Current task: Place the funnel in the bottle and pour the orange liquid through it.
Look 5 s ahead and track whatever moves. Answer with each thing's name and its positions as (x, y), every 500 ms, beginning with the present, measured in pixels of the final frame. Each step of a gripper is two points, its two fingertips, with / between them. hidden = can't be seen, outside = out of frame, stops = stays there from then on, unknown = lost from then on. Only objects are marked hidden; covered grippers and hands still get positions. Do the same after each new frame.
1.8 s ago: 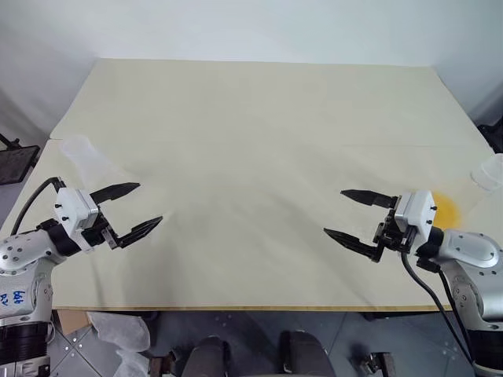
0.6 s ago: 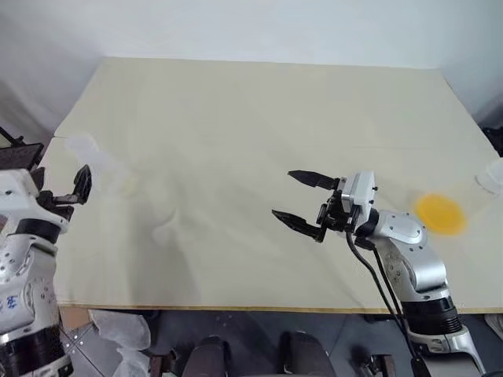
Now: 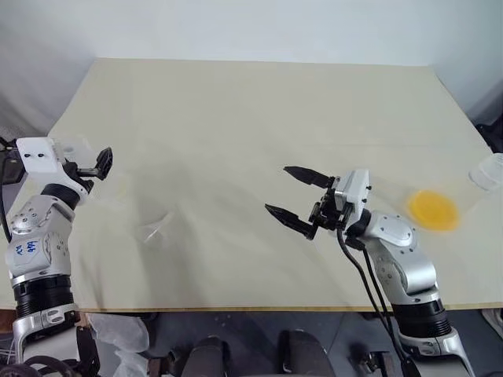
translucent plastic bottle: (97, 167) (191, 165) (288, 169) (299, 177) (303, 181) (299, 181) stops
clear funnel: (161, 226) (161, 226) (161, 226) (161, 226) (161, 226) (158, 225) (152, 221) (153, 212) (164, 216) (174, 219) (174, 218)
left gripper: (64, 151)/(110, 147) (175, 143)/(207, 153) (288, 144)/(308, 165) (306, 153)/(318, 182) (305, 152)/(314, 185) (244, 142)/(257, 174) (124, 181)/(151, 205) (70, 224)/(105, 240) (109, 212)/(136, 233) (147, 200)/(167, 225) (158, 205)/(176, 230)
right gripper: (283, 168)/(264, 204) (329, 179)/(305, 212) (373, 187)/(341, 218) (374, 189)/(339, 218) (370, 188)/(335, 217) (343, 182)/(314, 214) (297, 187)/(281, 227) (279, 192)/(270, 236) (284, 194)/(272, 235) (289, 195)/(275, 235) (291, 195)/(275, 233)

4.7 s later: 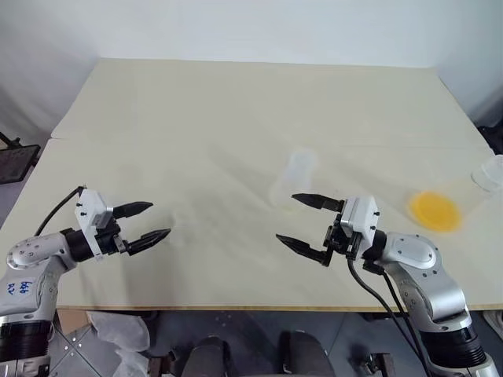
clear funnel: (173, 218) (175, 218) (177, 218) (186, 215) (188, 212) (183, 207) (179, 208) (172, 200) (193, 160) (256, 149) (288, 149)
left gripper: (153, 204)/(171, 229) (161, 206)/(178, 231) (168, 207)/(186, 233) (162, 203)/(183, 224) (155, 202)/(178, 223) (173, 185)/(197, 205) (166, 192)/(187, 209) (166, 192)/(172, 197) (195, 151)/(202, 158) (262, 146)/(268, 152) (296, 145)/(300, 152)
right gripper: (291, 196)/(276, 234) (290, 194)/(275, 233) (290, 193)/(274, 231) (285, 195)/(270, 234) (284, 193)/(267, 232) (284, 192)/(266, 231) (285, 196)/(270, 235) (297, 192)/(279, 230) (344, 181)/(315, 216) (361, 187)/(326, 215) (367, 190)/(329, 216)

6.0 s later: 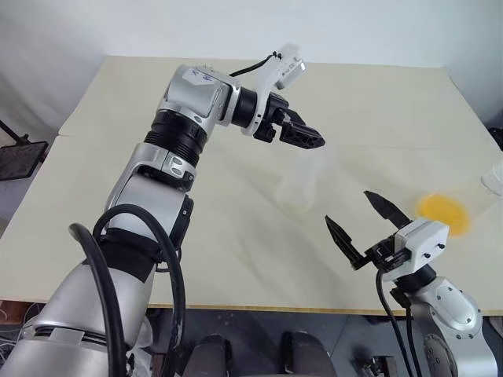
large clear flask: (458, 196) (458, 196) (458, 196) (458, 196) (458, 196) (458, 196) (457, 195) (416, 155) (368, 126) (363, 115) (362, 108)
left gripper: (320, 136)/(325, 143) (274, 144)/(280, 163) (221, 154)/(228, 187) (229, 160)/(236, 196) (237, 167)/(244, 204) (234, 167)/(243, 206) (233, 168)/(243, 206) (231, 161)/(243, 199) (231, 158)/(245, 195) (235, 162)/(250, 198) (238, 164)/(253, 200)
right gripper: (364, 191)/(325, 215) (405, 192)/(360, 213) (457, 194)/(405, 210) (480, 186)/(448, 198) (501, 177)/(490, 185) (500, 152)/(458, 162) (491, 152)/(461, 160) (432, 112)/(400, 132) (354, 90)/(332, 118) (335, 88)/(321, 120) (324, 93)/(319, 130)

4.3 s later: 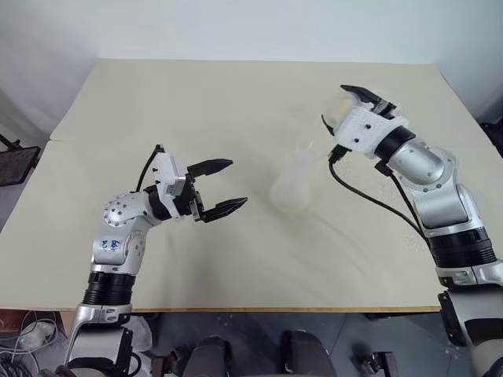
large clear flask: (364, 119) (363, 111) (361, 104) (361, 100) (360, 97) (360, 93) (363, 87) stops
left gripper: (233, 162)/(248, 198) (237, 163)/(252, 199) (237, 166)/(252, 202) (237, 168)/(251, 204) (237, 168)/(252, 204) (238, 168)/(253, 204) (238, 168)/(253, 203) (239, 168)/(254, 203) (241, 167)/(256, 203) stops
right gripper: (340, 86)/(321, 115) (327, 91)/(319, 127) (321, 95)/(319, 130) (318, 99)/(317, 132) (316, 99)/(316, 132) (315, 97)/(315, 131) stops

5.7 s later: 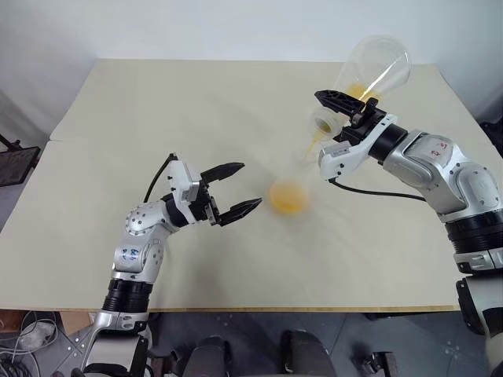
large clear flask: (364, 82) (362, 82) (365, 78) (366, 75) (364, 75) (362, 75) (365, 70) (361, 72) (373, 106) (406, 158) (398, 179)
right gripper: (314, 93)/(317, 126) (312, 96)/(316, 127) (314, 92)/(317, 123) (314, 90)/(317, 121) (312, 91)/(315, 122) (308, 93)/(313, 123) (311, 90)/(315, 119) (309, 90)/(313, 120) (351, 72)/(331, 104) (433, 116)/(400, 129) (445, 139)/(403, 143)

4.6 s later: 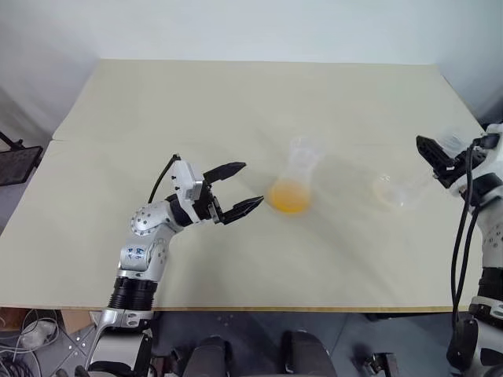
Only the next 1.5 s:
large clear flask: (413, 170) (398, 180) (398, 182) (401, 183)
left gripper: (247, 164)/(264, 196) (245, 161)/(262, 195) (229, 168)/(244, 202) (212, 195)/(223, 229)
right gripper: (451, 128)/(417, 137) (455, 127)/(414, 132) (472, 101)/(436, 119) (375, 200)/(360, 240)

